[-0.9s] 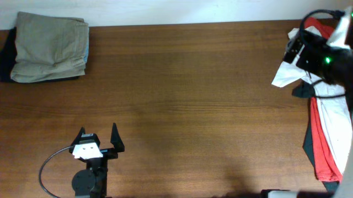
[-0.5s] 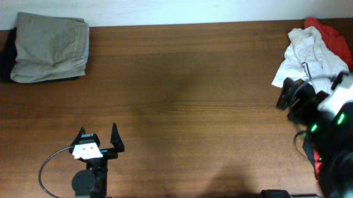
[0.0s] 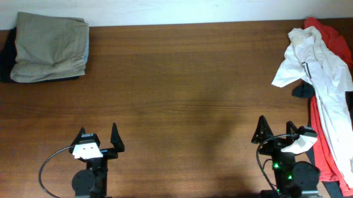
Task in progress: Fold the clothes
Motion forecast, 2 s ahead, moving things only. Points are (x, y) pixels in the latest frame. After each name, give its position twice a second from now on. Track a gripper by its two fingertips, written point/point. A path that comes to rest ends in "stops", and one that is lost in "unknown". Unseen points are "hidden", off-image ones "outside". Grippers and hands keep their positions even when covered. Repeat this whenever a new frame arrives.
right gripper: (262, 115)/(290, 122) (259, 112)/(286, 115) (253, 117)/(279, 120) stops

